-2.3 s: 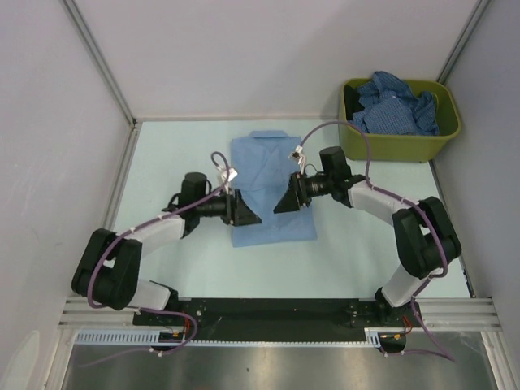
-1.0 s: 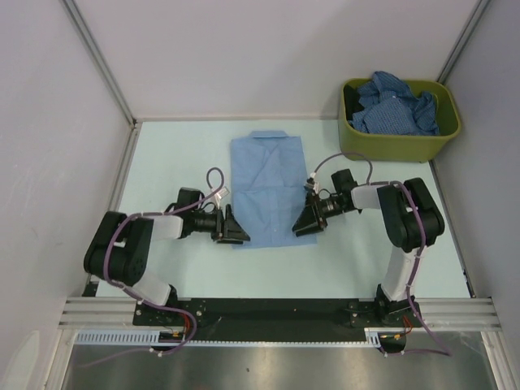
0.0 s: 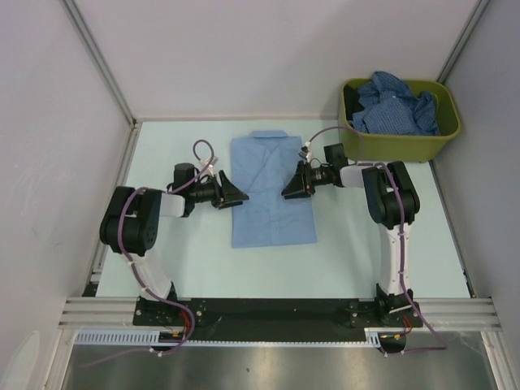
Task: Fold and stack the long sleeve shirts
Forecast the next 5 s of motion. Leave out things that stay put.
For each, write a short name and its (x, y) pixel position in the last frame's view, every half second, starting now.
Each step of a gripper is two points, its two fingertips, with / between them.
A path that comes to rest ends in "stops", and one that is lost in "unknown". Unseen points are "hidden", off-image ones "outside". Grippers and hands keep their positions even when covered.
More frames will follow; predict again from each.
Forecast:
light blue shirt: (271, 190) (271, 190) (271, 190) (271, 190) (271, 190) (271, 190) (271, 190) (271, 191) (270, 198) (268, 225) (269, 232)
robot's left gripper: (243, 202)/(249, 197) (255, 200)/(261, 194) (242, 201)/(249, 196) (264, 244)/(273, 242) (250, 245)/(257, 237) (233, 235)/(242, 231) (259, 245)/(261, 260) (260, 242)/(260, 248) (257, 249)/(257, 249) (259, 282)/(259, 282) (259, 267)/(259, 267)
robot's right gripper: (282, 194)/(284, 197) (268, 190)/(271, 193) (276, 186)/(280, 188) (270, 241)/(276, 244) (282, 236)/(286, 244) (307, 231)/(314, 240) (281, 206)/(291, 202) (272, 207)/(281, 204) (272, 210)/(281, 207) (272, 184)/(279, 179) (272, 180)/(277, 176)

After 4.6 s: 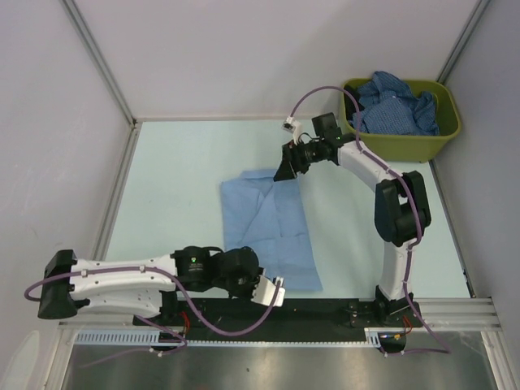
light blue shirt: (268, 234) (269, 232) (267, 227) (265, 223) (264, 220) (264, 221) (264, 217) (262, 208) (260, 198) (259, 206) (262, 235)
robot's left gripper: (259, 289)/(259, 289) (258, 257)/(258, 257) (253, 218)/(253, 218) (241, 197)/(245, 206) (232, 207)/(237, 215) (231, 216)/(236, 223) (231, 221)/(231, 221) (228, 191)/(228, 191) (229, 184)/(229, 184) (232, 196)/(232, 196) (232, 238)/(232, 238)
robot's right gripper: (274, 180)/(280, 175) (271, 182)/(275, 178) (268, 189)/(271, 185) (286, 183)/(293, 179) (290, 206)/(294, 200) (294, 216)/(297, 212) (296, 215)/(296, 215) (293, 184)/(293, 184) (288, 181)/(288, 181) (286, 195)/(286, 195) (290, 232)/(290, 232)

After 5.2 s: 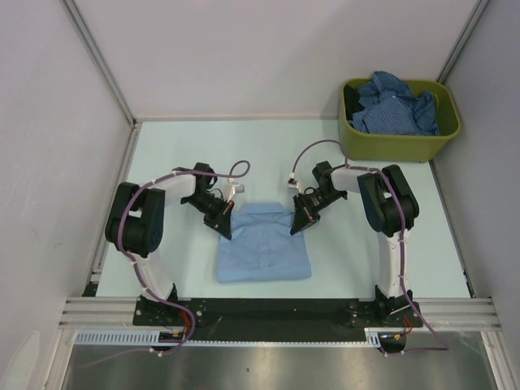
light blue shirt: (263, 245) (264, 240) (262, 234) (261, 228) stops
robot's left gripper: (231, 238)/(231, 238) (229, 220)/(229, 220) (229, 200)/(229, 200) (230, 204)/(230, 204) (223, 202)/(223, 202) (219, 206)/(224, 206) (242, 191)/(249, 196) (265, 214)/(271, 218) (264, 217)/(270, 220) (261, 214)/(268, 218) (216, 199)/(225, 203)
robot's right gripper: (292, 233)/(292, 233) (296, 217)/(296, 217) (294, 197)/(294, 197) (291, 200)/(291, 200) (285, 194)/(285, 194) (285, 196)/(289, 197) (303, 220)/(311, 220) (292, 233)/(299, 235) (294, 249)/(298, 253) (298, 254)/(304, 258) (297, 212)/(306, 212)

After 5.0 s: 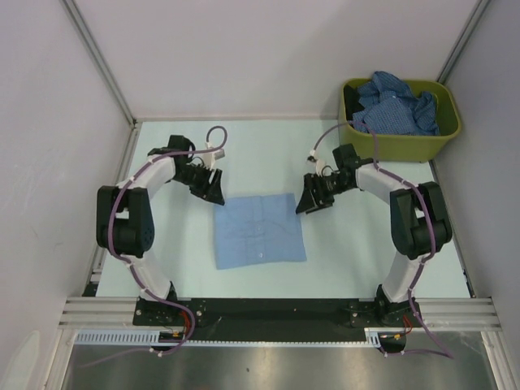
light blue shirt: (259, 231) (259, 231) (260, 231) (263, 229) (263, 231) (264, 226) (266, 207) (266, 198) stops
robot's left gripper: (216, 199)/(225, 203) (215, 207)/(223, 210) (224, 204)/(224, 205) (229, 201)/(229, 201) (216, 212)/(224, 213) (221, 219)/(227, 219) (229, 201)/(229, 201) (217, 188)/(230, 190) (255, 220)/(264, 216) (239, 228)/(248, 222) (219, 205)/(229, 198)
robot's right gripper: (297, 212)/(306, 212) (289, 196)/(298, 196) (291, 196)/(291, 196) (299, 196)/(299, 196) (302, 201)/(312, 202) (299, 209)/(306, 212) (299, 188)/(299, 188) (299, 177)/(313, 179) (271, 205)/(279, 215) (277, 206)/(286, 215) (250, 211)/(258, 219)

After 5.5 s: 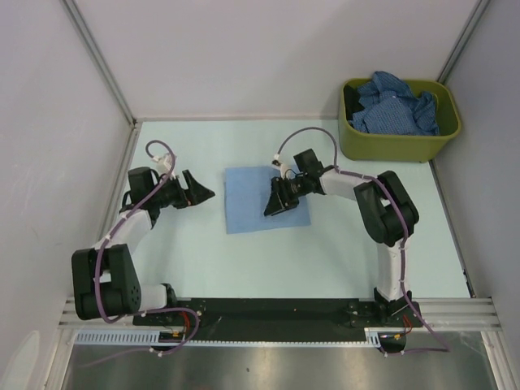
light blue shirt: (266, 198) (266, 198) (265, 206) (267, 220) (272, 229) (274, 228) (267, 231) (219, 174) (196, 169) (217, 191) (222, 195)
robot's left gripper: (199, 196)/(213, 193) (167, 185)/(186, 178) (159, 183)/(181, 178) (204, 205)/(219, 204) (231, 216)/(241, 212) (254, 218)/(259, 215) (247, 220)/(247, 220) (203, 141)/(203, 141) (206, 167)/(206, 167) (236, 198)/(239, 204) (226, 169)/(238, 178)
robot's right gripper: (264, 215)/(270, 214) (226, 232)/(232, 224) (232, 233)/(232, 233) (282, 273)/(282, 273) (299, 272)/(299, 272) (304, 269)/(304, 269) (315, 272)/(316, 253) (322, 248)/(330, 231) (320, 240)/(330, 227) (316, 228)/(327, 225) (292, 226)/(304, 229)

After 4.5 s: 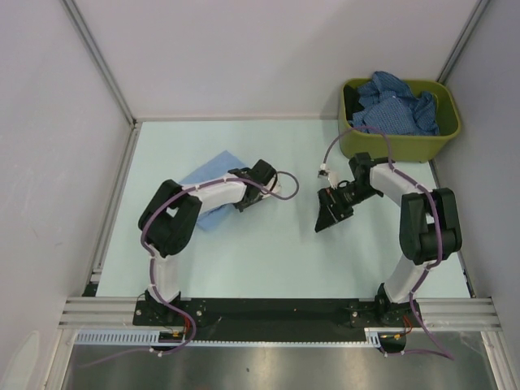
light blue shirt: (216, 190) (222, 195) (222, 195) (222, 195) (246, 207) (304, 225) (377, 241) (410, 235) (412, 227) (407, 217) (405, 217)
robot's left gripper: (234, 200)/(235, 202) (236, 171)/(247, 181) (183, 173)/(203, 182) (180, 173)/(200, 180) (181, 174)/(201, 180) (185, 175)/(204, 181) (188, 176)/(206, 183) (189, 179)/(207, 185) (191, 179)/(208, 186) (205, 184)/(221, 192) (192, 166)/(213, 176)
robot's right gripper: (316, 230)/(327, 225) (296, 225)/(308, 229) (245, 208)/(257, 217) (239, 204)/(244, 210) (270, 212)/(270, 212) (328, 232)/(328, 232) (397, 218)/(397, 218) (427, 207)/(427, 207) (407, 185)/(406, 183) (404, 194)/(398, 175) (405, 154)/(424, 128)

